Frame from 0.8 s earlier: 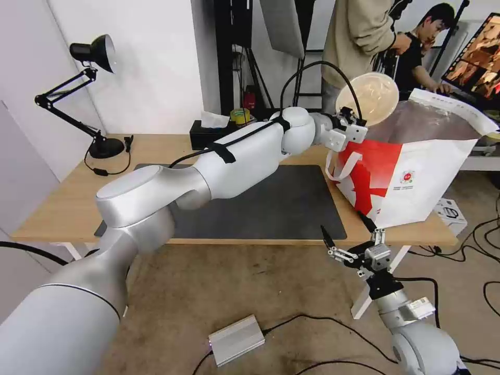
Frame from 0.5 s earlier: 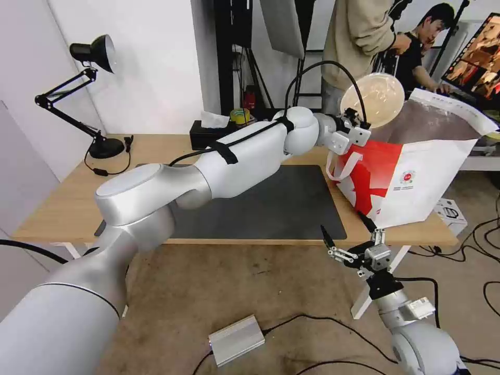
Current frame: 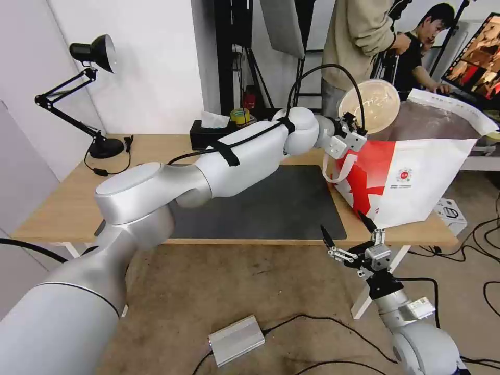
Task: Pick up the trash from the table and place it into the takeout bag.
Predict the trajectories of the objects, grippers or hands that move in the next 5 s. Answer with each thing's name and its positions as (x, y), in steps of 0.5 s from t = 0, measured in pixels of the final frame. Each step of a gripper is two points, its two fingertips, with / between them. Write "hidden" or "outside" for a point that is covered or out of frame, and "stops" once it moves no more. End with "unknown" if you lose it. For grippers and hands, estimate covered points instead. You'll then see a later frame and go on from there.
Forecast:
round translucent plastic food container: (370, 107) (371, 105) (383, 134) hidden hidden hidden hidden hidden hidden hidden hidden
robot's left gripper: (360, 129)/(359, 129) (362, 124)/(358, 130) (370, 115)/(352, 139) (372, 112)/(351, 141) (374, 89)/(352, 124) (375, 67)/(358, 107) (360, 53)/(373, 93) (321, 58)/(349, 84) (283, 44)/(318, 61) (239, 65)/(274, 79) (205, 91)/(243, 110)

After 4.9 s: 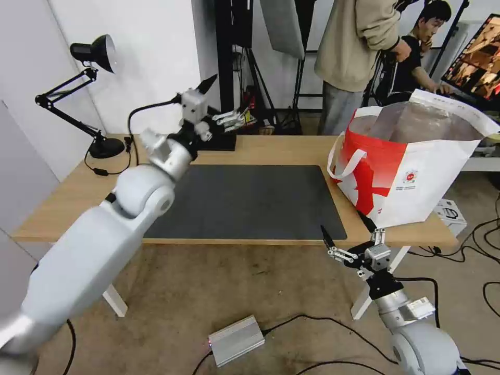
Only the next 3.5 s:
robot's left gripper: (209, 83)/(246, 102) (199, 130)/(237, 148) (181, 152)/(223, 166) (163, 174)/(206, 187) (161, 194)/(202, 205) (160, 209)/(201, 218) (155, 215)/(197, 224) (151, 218)/(195, 227)

